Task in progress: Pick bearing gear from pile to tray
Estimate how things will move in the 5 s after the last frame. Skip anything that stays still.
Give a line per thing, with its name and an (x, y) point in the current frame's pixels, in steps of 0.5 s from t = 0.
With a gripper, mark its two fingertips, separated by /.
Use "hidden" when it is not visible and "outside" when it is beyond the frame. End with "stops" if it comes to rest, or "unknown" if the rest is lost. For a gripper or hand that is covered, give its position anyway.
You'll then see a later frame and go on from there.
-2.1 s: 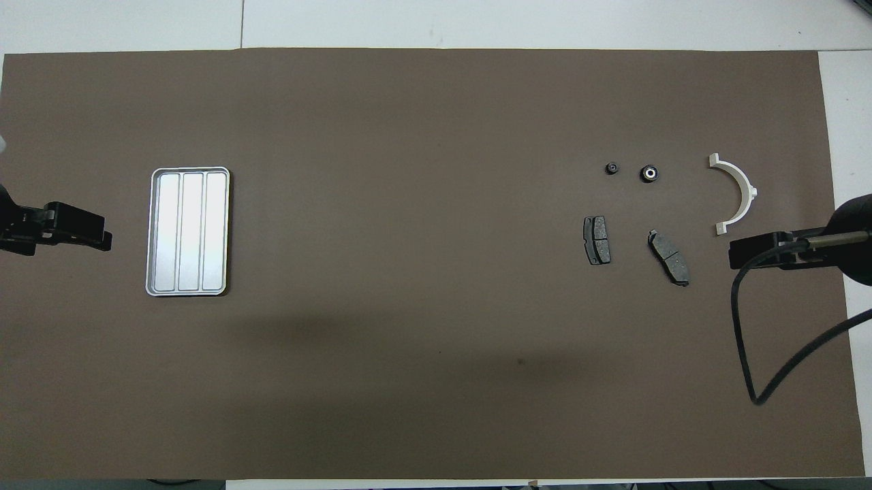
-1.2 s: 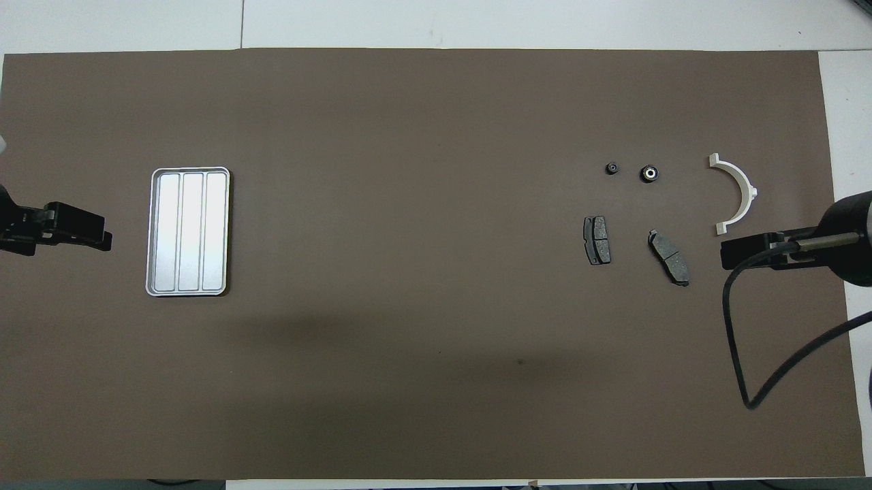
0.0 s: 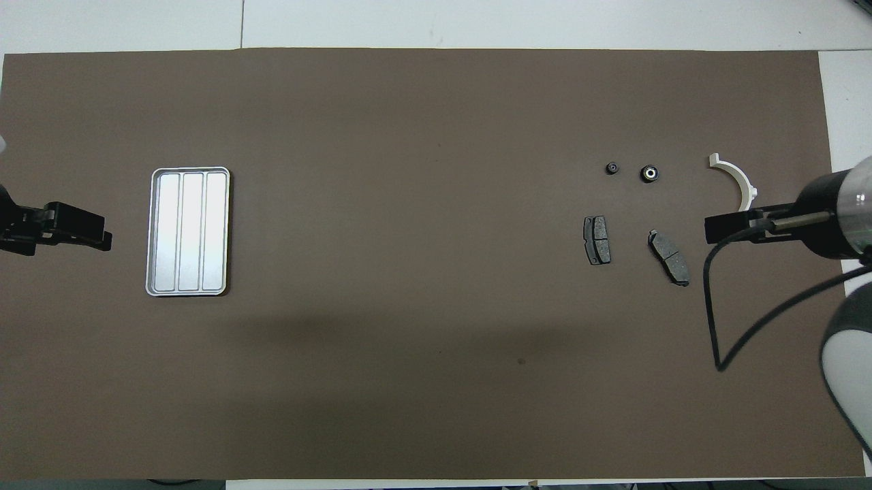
robot's right gripper: (789, 224)/(711, 231) (698, 194)/(639, 193) (653, 185)/(604, 178) (628, 178)/(587, 170) (626, 180)/(589, 171) (621, 176)/(597, 170) (617, 172)/(601, 168) (615, 170)/(603, 167) (639, 176)/(625, 174) (523, 219)/(509, 213) (432, 251)/(422, 241)

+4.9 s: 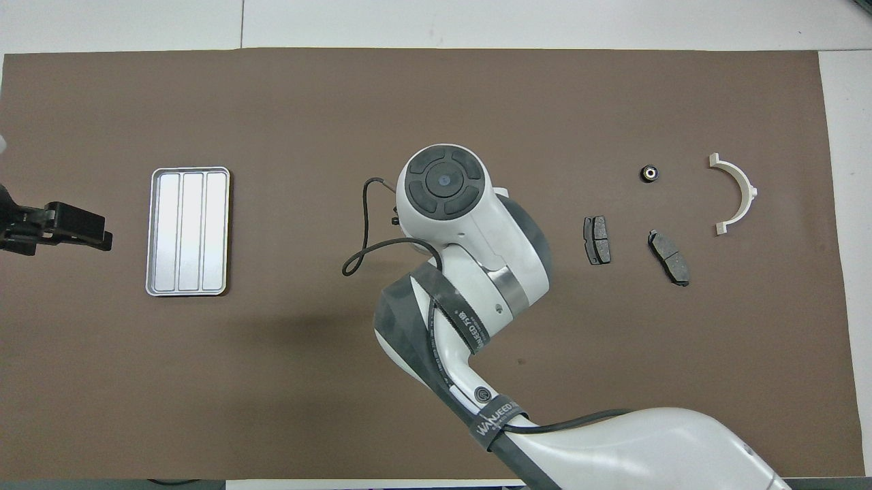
robot's left gripper: (102, 241)/(30, 247) (110, 238)/(37, 242) (107, 232)/(34, 236) (178, 224)/(106, 232) (344, 209)/(285, 221) (408, 211)/(360, 222) (422, 228)/(376, 239) (428, 245)/(383, 256) (425, 244)/(383, 255) (426, 237)/(384, 248) (414, 240)/(396, 245)
robot's right gripper: (440, 247)/(429, 238) (411, 257)/(402, 249) (414, 258)/(400, 244) (448, 253)/(414, 219) (597, 189)/(545, 169) (684, 176)/(634, 168) (682, 178)/(636, 166) (675, 185)/(634, 171) (660, 182)/(644, 177) (665, 187)/(647, 182) (677, 183)/(656, 178)

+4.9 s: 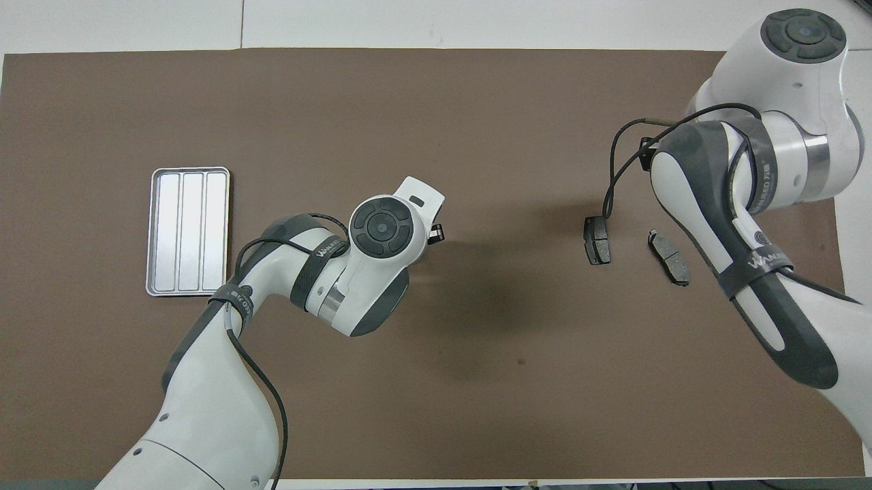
small black bearing gear: hidden hidden (162, 223) (183, 260) (191, 271) stops
robot's left gripper: (417, 239)/(393, 245) (366, 223)/(354, 225) (169, 214)/(156, 214) (189, 258)/(177, 258) (194, 265)/(182, 264) (204, 265)/(172, 264) (224, 232)/(173, 235) (397, 260)/(349, 272) (409, 254)/(364, 266) (421, 245)/(375, 258) (429, 252)/(385, 264)
robot's right gripper: (677, 182)/(656, 177) (676, 191)/(653, 187) (532, 233)/(513, 221) (417, 274)/(402, 262) (404, 273)/(391, 262) (411, 270)/(395, 256) (482, 220)/(443, 185) (605, 171)/(549, 160) (680, 152)/(623, 158) (750, 170)/(682, 182) (826, 231)/(740, 240)

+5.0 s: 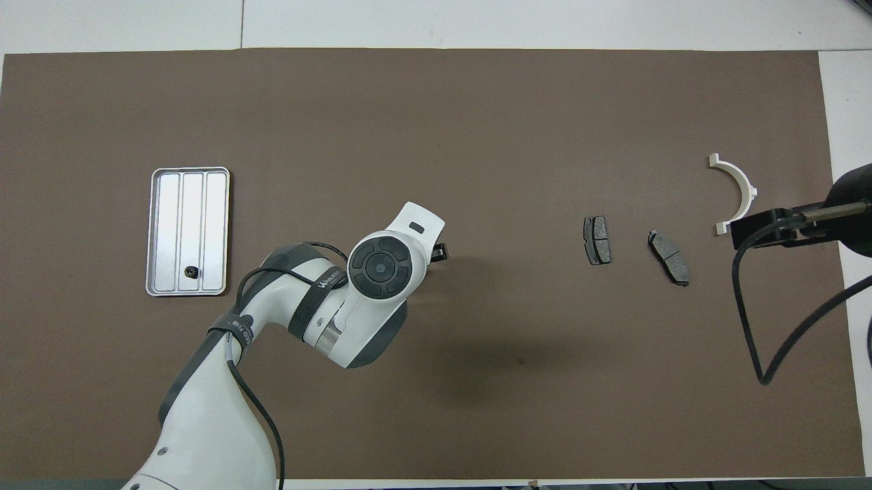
larger black bearing gear with silver centre: hidden hidden hidden (170, 213) (186, 229) stops
robot's left gripper: (429, 252)/(385, 264) (412, 255)/(395, 260) (316, 206)/(297, 210) (178, 207)/(159, 207) (192, 224)/(174, 224) (197, 227)/(179, 227) (204, 228)/(169, 228) (144, 190)/(87, 196) (71, 188)/(0, 202) (72, 251)/outside (83, 242)/(8, 253)
robot's right gripper: (826, 231)/(740, 240) (825, 233)/(740, 240) (826, 233)/(742, 240) (826, 233)/(742, 240) (826, 233)/(742, 240) (809, 238)/(728, 237) (810, 238)/(729, 237) (810, 238)/(729, 237) (810, 238)/(730, 237) (814, 234)/(733, 234) (822, 231)/(739, 230)

